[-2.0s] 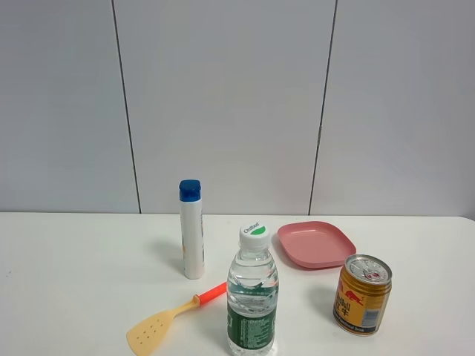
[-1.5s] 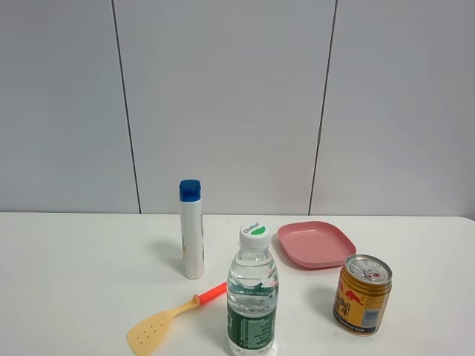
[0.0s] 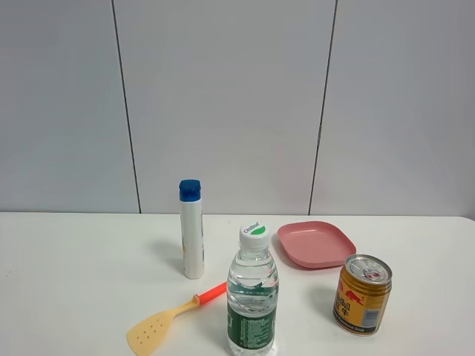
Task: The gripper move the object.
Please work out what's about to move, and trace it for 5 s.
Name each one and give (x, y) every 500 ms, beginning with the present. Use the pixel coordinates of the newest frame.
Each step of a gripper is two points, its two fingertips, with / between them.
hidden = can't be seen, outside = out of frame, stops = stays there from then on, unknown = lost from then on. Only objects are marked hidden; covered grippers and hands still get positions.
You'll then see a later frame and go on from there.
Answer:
black robot gripper: outside outside (248, 217)/(220, 165) (257, 242)/(243, 198) (281, 258)/(267, 217) (281, 267)/(264, 237) (294, 292)/(277, 267) (290, 296)/(273, 273) (287, 298)/(272, 273) (289, 288)/(270, 268) (288, 284)/(269, 265)

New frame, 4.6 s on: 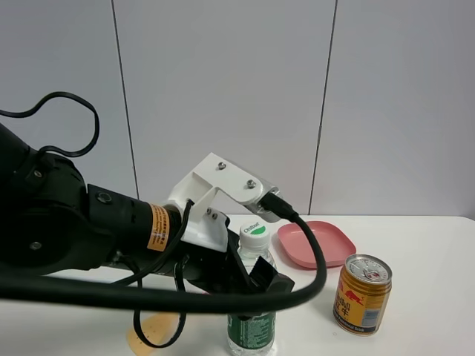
clear water bottle with green label: (252, 292) (252, 292) (252, 292) (252, 292) (251, 291) (232, 284) (172, 261) (114, 238) (117, 215) (118, 206) (119, 215)
black robot gripper: (289, 287)/(270, 267) (288, 285)/(269, 265) (287, 301)/(267, 280) (285, 298)/(266, 282) (284, 291)/(265, 281) (265, 279)/(247, 271) (206, 249)/(190, 234) (149, 220)/(135, 198) (144, 195)/(127, 177) (141, 186)/(123, 171) (141, 196)/(123, 183)

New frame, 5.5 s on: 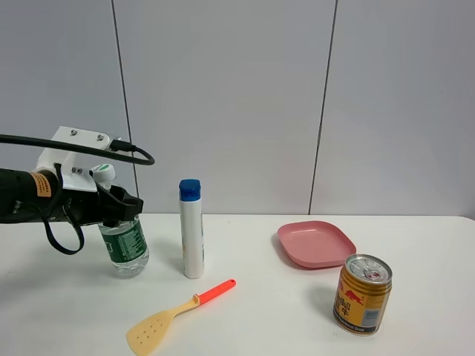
black robot gripper: (140, 206)/(124, 194) (141, 209)/(125, 197) (144, 213)/(127, 200) (148, 214)/(131, 201) (147, 209)/(131, 194) (121, 202)/(106, 181) (79, 196)/(68, 167) outside outside outside outside

